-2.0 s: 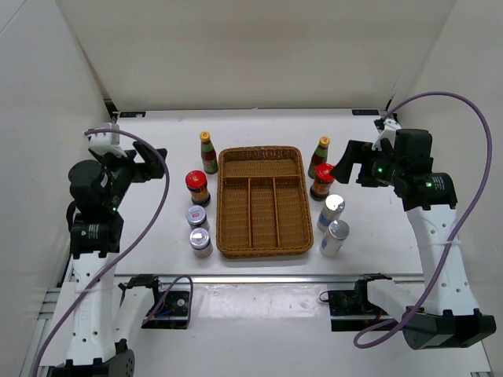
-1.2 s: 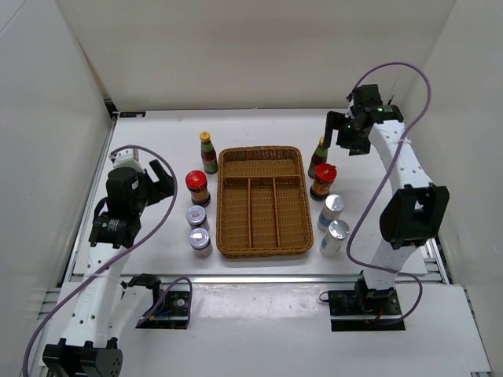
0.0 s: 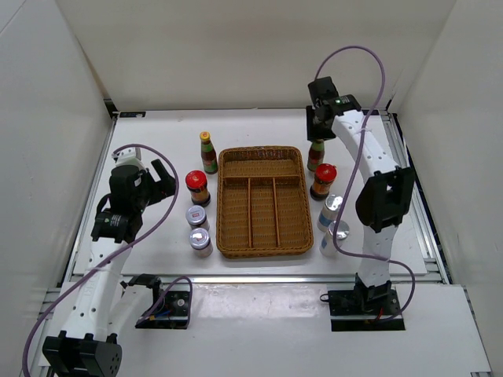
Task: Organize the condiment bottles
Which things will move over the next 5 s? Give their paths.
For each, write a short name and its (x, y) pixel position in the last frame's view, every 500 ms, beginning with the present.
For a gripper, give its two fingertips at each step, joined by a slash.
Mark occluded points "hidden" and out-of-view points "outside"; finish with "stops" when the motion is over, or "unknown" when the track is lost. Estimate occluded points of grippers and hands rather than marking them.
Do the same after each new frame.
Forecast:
yellow-capped sauce bottle: (316, 152) (296, 148) (286, 152) (282, 158) stops
yellow-capped sauce bottle: (208, 154) (208, 154) (208, 154) (208, 154) (208, 154) (208, 154) (208, 154) (207, 152) (209, 142) (239, 144) (248, 153)
robot's left gripper: (148, 188)/(174, 180) (149, 189)/(174, 180) (149, 189)/(174, 180) (153, 190)/(178, 181) (158, 183)/(182, 175) (191, 146)/(216, 142) (191, 140)/(215, 138) (197, 135)/(208, 135) (201, 122)/(212, 121) (238, 125)/(249, 126) (241, 133)/(251, 133)
robot's right gripper: (313, 139)/(323, 139) (289, 126)/(300, 124) (280, 144)/(289, 142) (273, 142)/(298, 138) (323, 144)/(357, 143) (345, 201)/(378, 203) (350, 209)/(384, 211) stops

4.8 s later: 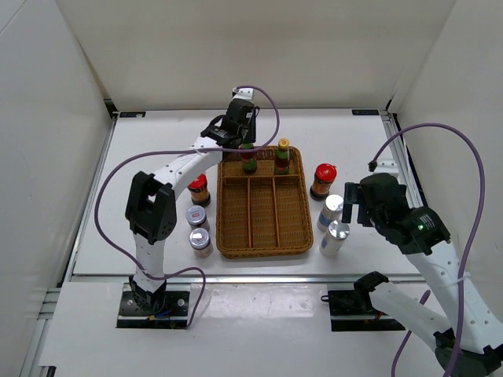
red-lidded jar: (198, 188) (198, 188) (198, 188) (198, 188) (198, 188) (204, 178) (226, 175) (235, 188) stops
robot's left gripper: (241, 132)/(252, 133) (236, 130)/(260, 132) (218, 128)/(245, 128) (185, 173)/(211, 169) (185, 188)/(207, 183) (184, 183)/(205, 179) (212, 170)/(234, 170) (224, 183)/(245, 184) (218, 173)/(244, 173) (170, 179)/(199, 177) (166, 186)/(195, 185)
robot's right gripper: (348, 210)/(382, 211) (348, 210)/(381, 212) (348, 210)/(381, 212) (346, 210)/(379, 211) (345, 209)/(378, 210) (345, 209)/(378, 210) (345, 209)/(378, 210) (344, 210)/(377, 210) (333, 200)/(365, 200) (322, 176)/(350, 178) (313, 175)/(340, 177)

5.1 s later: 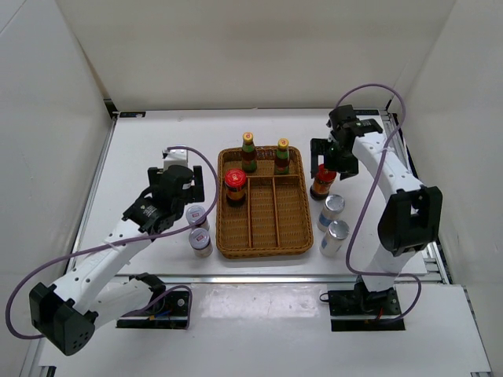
red-lidded jar: (323, 181) (327, 179) (293, 184) (255, 218) (241, 220) (235, 221) stops
robot's left gripper: (167, 186)/(196, 185) (168, 187)/(197, 186) (168, 186)/(197, 186) (168, 185)/(197, 185) (168, 185)/(197, 185) (168, 185)/(197, 185) (168, 185)/(197, 185) (178, 190)/(206, 191) (190, 201)/(216, 202) (185, 210)/(211, 208) (189, 215)/(208, 213)
robot's right gripper: (313, 176)/(339, 178) (318, 176)/(337, 177) (299, 163)/(322, 159) (245, 226)/(264, 214) (226, 215)/(245, 204) (225, 216)/(243, 206) (229, 218)/(247, 209) (227, 221)/(255, 209) (251, 213)/(281, 207) (254, 210)/(283, 207) (296, 195)/(329, 193)

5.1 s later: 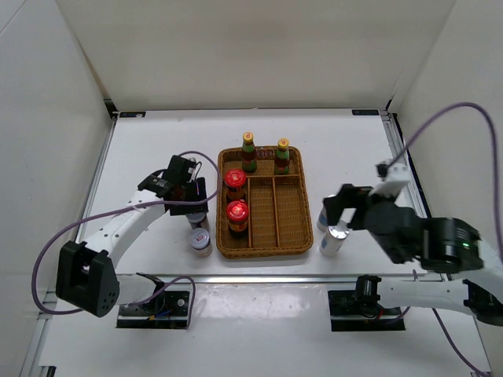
small white-lidded jar: (197, 218) (219, 155) (259, 173) (261, 184) stops
small white-lidded jar: (200, 243) (200, 243) (200, 243) (200, 243) (200, 243) (200, 243) (200, 243) (200, 243) (200, 243) (201, 233) (218, 198)
robot's left gripper: (187, 212)/(206, 210) (204, 146)/(226, 145) (252, 161)/(273, 164) (251, 173)/(271, 175) (252, 180)/(270, 180) (254, 176)/(279, 176) (263, 153)/(290, 153) (191, 194)/(219, 191) (184, 239)/(210, 232) (191, 244)/(211, 238) (198, 186)/(221, 180)
robot's right gripper: (324, 198)/(357, 197) (354, 211)/(387, 212) (357, 209)/(388, 212) (345, 209)/(378, 211) (354, 209)/(386, 213) (364, 209)/(393, 214) (363, 209)/(392, 214) (358, 209)/(389, 213) (349, 210)/(381, 212) (353, 209)/(384, 213) (353, 209)/(384, 213)

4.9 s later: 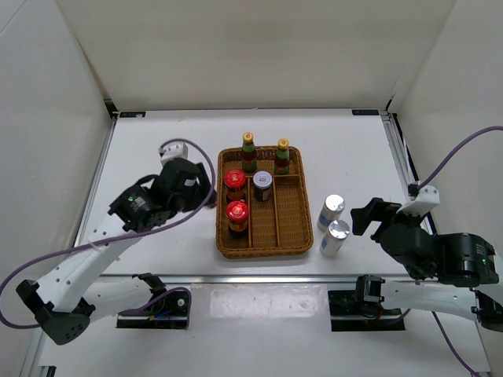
small white-lidded jar: (205, 198) (266, 197) (265, 208) (261, 215) (262, 216) (266, 214) stops
robot's left gripper: (193, 199)/(215, 193) (254, 194)/(277, 198) (259, 200)/(281, 205) (251, 209)/(272, 213) (253, 211)/(274, 215) (257, 205)/(283, 209) (259, 173)/(288, 179) (174, 181)/(206, 183) (164, 197)/(194, 199) (159, 196)/(190, 196) (159, 196)/(189, 195)
robot's right gripper: (353, 209)/(384, 213) (353, 209)/(384, 213) (353, 209)/(384, 213) (353, 209)/(384, 213) (353, 209)/(384, 213) (353, 209)/(384, 213) (349, 208)/(380, 213) (315, 209)/(350, 205) (301, 207)/(333, 195) (317, 187)/(348, 186) (318, 199)/(346, 202)

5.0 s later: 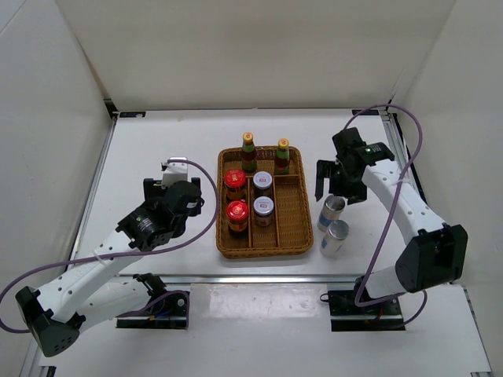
silver-topped white shaker: (331, 213) (330, 213) (334, 190) (296, 191) (289, 193) (289, 196) (291, 196) (291, 197) (291, 196) (291, 196) hidden
silver-topped white shaker: (334, 238) (334, 238) (334, 238) (334, 238) (334, 238) (334, 238) (334, 238) (334, 238) (333, 238) (321, 214) (296, 217)
robot's right gripper: (318, 199)/(346, 202) (322, 203)/(340, 205) (327, 184)/(347, 185) (289, 179)/(307, 179) (279, 185)/(304, 183) (316, 190)/(346, 191) (322, 224)/(352, 226) (321, 228)/(347, 232) (325, 233)/(345, 238) (317, 212)/(337, 215) (285, 217)/(304, 215)

